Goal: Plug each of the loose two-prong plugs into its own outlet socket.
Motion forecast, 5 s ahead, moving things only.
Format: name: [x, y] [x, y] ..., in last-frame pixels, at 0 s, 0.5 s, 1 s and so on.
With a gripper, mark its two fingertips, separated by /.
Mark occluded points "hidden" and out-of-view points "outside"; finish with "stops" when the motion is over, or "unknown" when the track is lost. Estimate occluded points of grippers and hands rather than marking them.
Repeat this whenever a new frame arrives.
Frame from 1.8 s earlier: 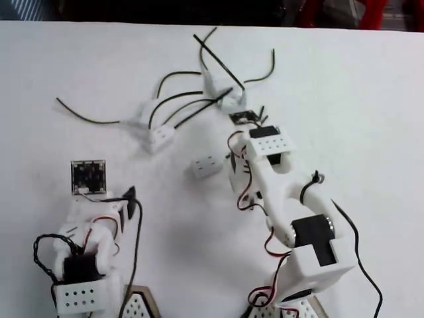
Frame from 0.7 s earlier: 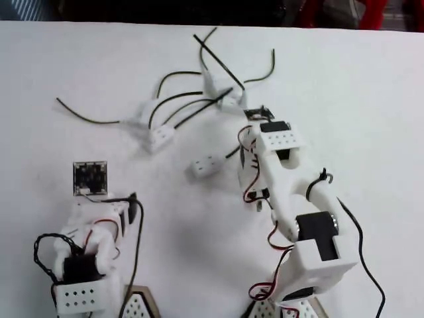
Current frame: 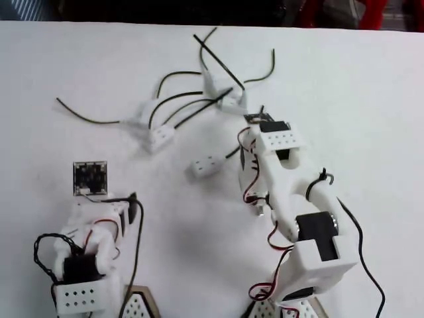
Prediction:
white plug with black wire: hidden hidden hidden hidden hidden hidden hidden hidden [209, 156] [204, 157] [198, 160]
right gripper: [246, 174]/[261, 179] [245, 176]/[260, 180] [244, 168]/[258, 173] [245, 172]/[254, 175] [245, 173]/[254, 175] [245, 174]/[254, 175] [241, 171]/[250, 171] [237, 169]/[246, 166] [210, 162]/[219, 159] [199, 159]/[209, 156] [192, 157]/[202, 154]

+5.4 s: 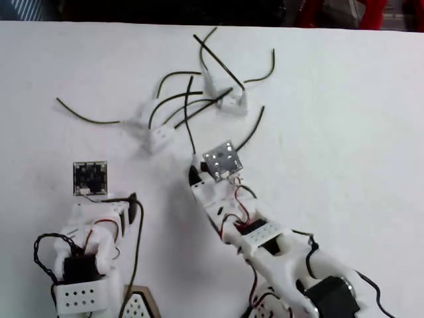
white plug with black wire: [198, 166] [201, 156] [202, 154] [203, 152] [208, 158] [209, 156] [210, 156] [210, 157] [209, 158] [209, 162] [203, 162]
right gripper: [192, 166]/[202, 163] [195, 154]/[205, 152] [197, 153]/[206, 151] [198, 152]/[208, 150] [202, 158]/[211, 156] [203, 156]/[212, 155] [204, 156]/[214, 154] [204, 156]/[214, 154] [203, 157]/[213, 156] [202, 161]/[212, 159] [197, 161]/[207, 159]

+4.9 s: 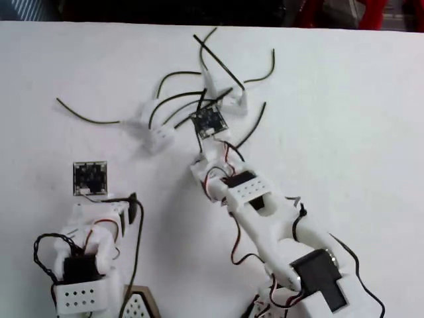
white plug with black wire: [203, 162] [201, 161] hidden hidden [195, 151] [184, 132] stops
white outlet socket with black wire: [207, 162] [204, 160] [205, 159] [206, 158] [206, 154] [201, 138] stops
white socket and plug pair with black wires: [159, 138] [159, 138] [159, 138] [159, 138] [157, 137] [149, 134] stops
left gripper: [129, 195]/[134, 193] [129, 195]/[134, 193] [129, 195]/[134, 193] [129, 195]/[134, 193] [129, 195]/[134, 193] [129, 195]/[134, 193] [129, 195]/[134, 193] [129, 195]/[134, 193] [129, 195]/[134, 193] [132, 198]/[137, 196] [138, 207]/[144, 205]
right gripper: [197, 162]/[207, 160] [195, 160]/[205, 158] [184, 112]/[197, 109] [194, 143]/[207, 138] [198, 161]/[210, 156] [186, 142]/[198, 137] [212, 168]/[220, 165] [222, 168]/[229, 165] [232, 168]/[238, 165] [241, 179]/[245, 177] [247, 207]/[251, 205]

